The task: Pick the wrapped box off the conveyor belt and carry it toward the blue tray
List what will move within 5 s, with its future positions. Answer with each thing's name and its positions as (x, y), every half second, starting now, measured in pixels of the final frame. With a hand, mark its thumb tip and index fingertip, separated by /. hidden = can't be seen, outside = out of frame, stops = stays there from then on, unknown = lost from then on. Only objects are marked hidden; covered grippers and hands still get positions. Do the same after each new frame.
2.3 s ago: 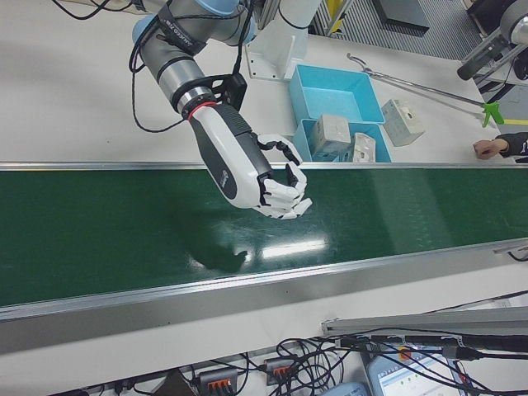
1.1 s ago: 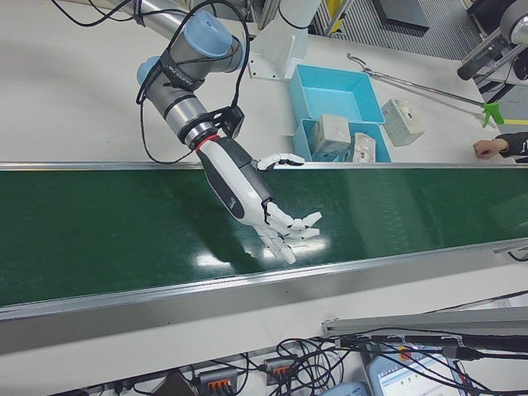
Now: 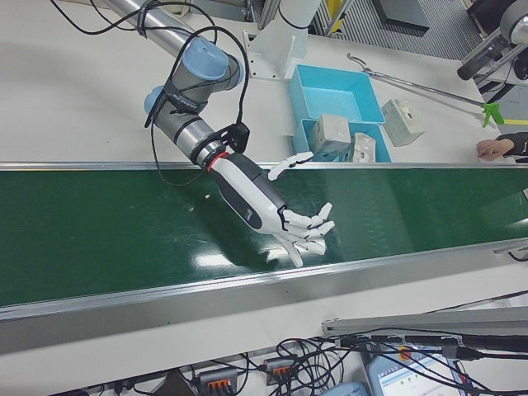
white wrapped box: (526, 194) (525, 196) (523, 198) (522, 198) (520, 197) (518, 197) (514, 195) (511, 195) (508, 194) (502, 194) (496, 194)
white printed carton: (403, 122) (403, 122) (403, 122) (428, 126) (462, 131) (484, 134) (484, 134) hidden hidden hidden hidden
metal reacher tool with green handle: (427, 89) (442, 99) (457, 110) (477, 114) (499, 116) (490, 110) (429, 89) (426, 87) stops
white five-fingered robot hand: (312, 154)/(330, 205) (310, 159)/(329, 212) (308, 165)/(328, 220) (310, 162)/(330, 218) (313, 158)/(333, 214) (314, 156)/(332, 210) (310, 159)/(321, 210) (313, 154)/(325, 207) (316, 149)/(328, 204) (323, 150)/(335, 202) (329, 151)/(342, 199)
human hand: (483, 158)/(478, 153) (498, 143)/(494, 142) (513, 127)/(510, 131) outside outside outside (496, 104)/(485, 99) (502, 134)/(494, 131) (508, 161)/(503, 159) (499, 161)/(494, 159) (491, 160)/(485, 158)

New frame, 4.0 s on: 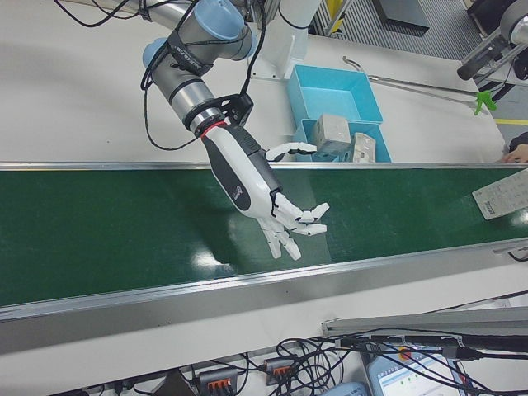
white wrapped box: (508, 194) (503, 194) (497, 194) (491, 194) (484, 194) (477, 194) (470, 195) (462, 195) (453, 195) (444, 196) (433, 196)
white five-fingered robot hand: (316, 149)/(328, 205) (322, 150)/(334, 202) (328, 151)/(341, 199) (335, 152)/(348, 196) (334, 153)/(348, 198) (334, 154)/(348, 201) (334, 157)/(347, 203) (335, 163)/(347, 205) (336, 169)/(347, 207) stops
human hand: (508, 161)/(503, 159) (500, 161)/(494, 159) (492, 160)/(485, 158) (484, 160)/(476, 158) stops

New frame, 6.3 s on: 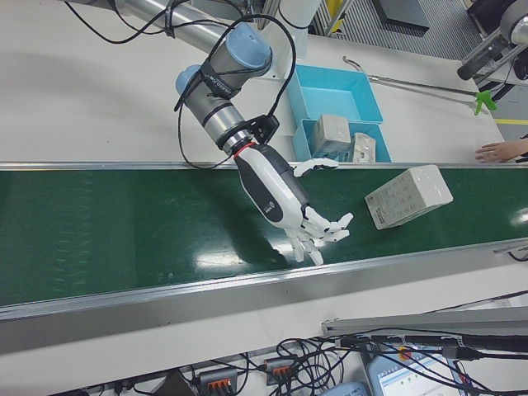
white wrapped box: (409, 197) (399, 198) (388, 198) (377, 198) (366, 199) (354, 199) (344, 198) (336, 197) (332, 193) (334, 184) (375, 146)
white five-fingered robot hand: (337, 164)/(351, 215) (336, 166)/(348, 216) (334, 169)/(346, 217) (333, 169)/(345, 217) (333, 170)/(345, 216) (333, 170)/(345, 216) (330, 169)/(345, 216) (326, 168)/(346, 216) (321, 164)/(344, 208) (319, 156)/(343, 196) (359, 121)/(385, 158)

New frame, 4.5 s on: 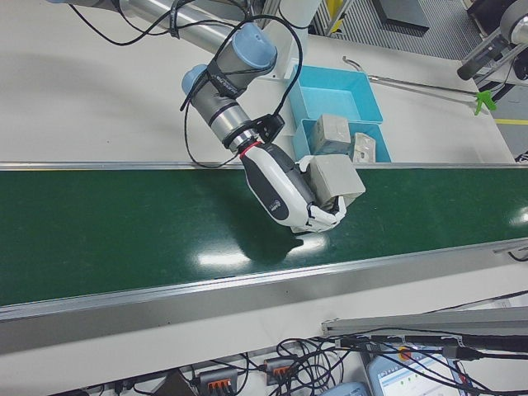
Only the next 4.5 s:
white wrapped box: (331, 186) (372, 149) (407, 118) (407, 120) (406, 123) (404, 121) (405, 119) (407, 117) (406, 120) (404, 122)
white five-fingered robot hand: (316, 158)/(341, 198) (356, 123)/(382, 161) (390, 95)/(417, 130) (392, 100)/(417, 132) (394, 104)/(416, 134) (393, 102)/(415, 130) (396, 98)/(422, 128) (405, 94)/(434, 126) (405, 87)/(434, 113) (403, 80)/(432, 101)

